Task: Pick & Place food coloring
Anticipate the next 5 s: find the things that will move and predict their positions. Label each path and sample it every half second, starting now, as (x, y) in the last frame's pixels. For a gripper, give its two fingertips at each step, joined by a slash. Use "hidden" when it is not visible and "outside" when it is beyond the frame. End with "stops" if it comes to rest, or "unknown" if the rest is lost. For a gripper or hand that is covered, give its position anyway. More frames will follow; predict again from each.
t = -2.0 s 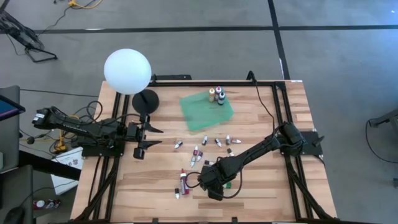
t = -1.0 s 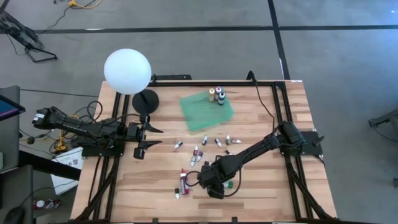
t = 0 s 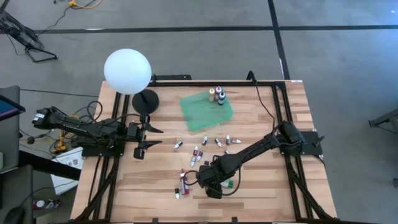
large green food coloring bottle: (222, 184) (223, 184) (227, 185) (228, 185) stops
robot's right gripper: (213, 185)/(214, 175) (214, 182)/(215, 177) (219, 184)/(220, 179) (221, 185)/(221, 179) (221, 187)/(222, 180) (221, 187)/(221, 180) (220, 186)/(221, 180) (221, 186)/(221, 180) (220, 186)/(221, 180) (221, 185)/(222, 179) (223, 185)/(224, 179)

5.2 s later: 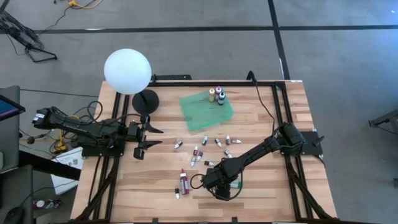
large green food coloring bottle: (231, 184) (233, 184) (232, 184) (229, 184) (225, 182) hidden hidden (254, 139) (258, 131) (253, 137) (237, 135)
robot's right gripper: (224, 185)/(224, 179) (225, 184)/(226, 179) (225, 184)/(226, 179) (221, 185)/(221, 180) (216, 182)/(215, 177) (217, 169)/(216, 163) (230, 153)/(231, 147) (248, 140)/(250, 134) (254, 130)/(257, 125) (249, 136)/(252, 131) (232, 136)/(235, 131)

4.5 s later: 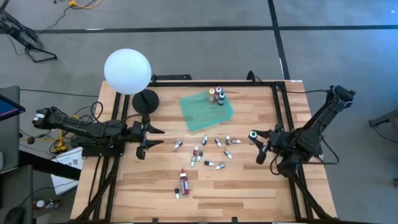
large green food coloring bottle: (253, 137) (237, 135) (228, 120) (222, 109) (215, 105) (216, 101) stops
robot's right gripper: (249, 136)/(252, 131) (232, 136)/(235, 131) (221, 119)/(222, 114) (223, 108)/(225, 103) (211, 103)/(213, 99) (212, 98)/(215, 95) (209, 98)/(212, 95) (210, 96)/(214, 93) (211, 94)/(215, 91) (211, 94)/(215, 91) (212, 86)/(216, 82)

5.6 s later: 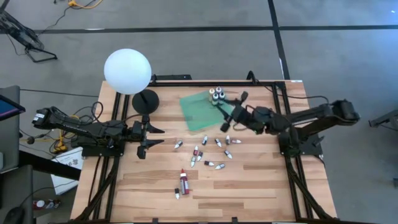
large red food coloring bottle: (184, 183) (184, 183) (184, 183) (186, 183) (193, 180) (196, 180) (198, 180) (199, 180) (209, 175) hidden hidden
robot's left gripper: (165, 133)/(164, 140) (169, 151)/(167, 159) (172, 179)/(169, 186) (181, 189)/(178, 196) (188, 176)/(187, 183) (190, 180)/(187, 187) (195, 178)/(192, 185) (193, 184)/(190, 190) (206, 180)/(203, 185) (202, 176)/(200, 182) (193, 163)/(192, 169)
robot's right gripper: (215, 104)/(218, 99) (219, 140)/(219, 134) (222, 160)/(222, 154) (221, 163)/(221, 157) (222, 166)/(221, 160) (224, 172)/(223, 166) (225, 174)/(224, 168) (225, 175)/(224, 169) (226, 178)/(225, 172) (223, 169)/(223, 164) (218, 167)/(219, 162)

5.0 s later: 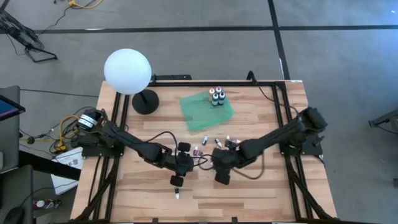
robot's left gripper: (193, 163)/(192, 169) (179, 152)/(179, 157) (166, 148)/(167, 154) stops
robot's right gripper: (218, 167)/(219, 162) (214, 173)/(216, 163) (213, 174)/(217, 164) (216, 173)/(218, 164) (221, 174)/(223, 163) (222, 173)/(222, 163) (218, 173)/(218, 163) (223, 174)/(222, 166) (216, 173)/(215, 165) stops

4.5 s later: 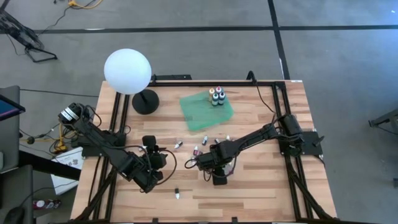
large red food coloring bottle: (223, 167) (226, 167) (228, 166) (228, 166) (228, 166) (228, 166) (228, 166) (228, 165) hidden (249, 134) (255, 128)
robot's right gripper: (215, 173)/(215, 165) (217, 170)/(217, 166) (220, 170)/(220, 164) (220, 169)/(220, 165) (220, 169)/(220, 165) (220, 169)/(220, 165) (220, 170)/(220, 165) (220, 169)/(220, 164) (219, 162)/(218, 157) (233, 141)/(233, 135) (257, 131)/(258, 126)

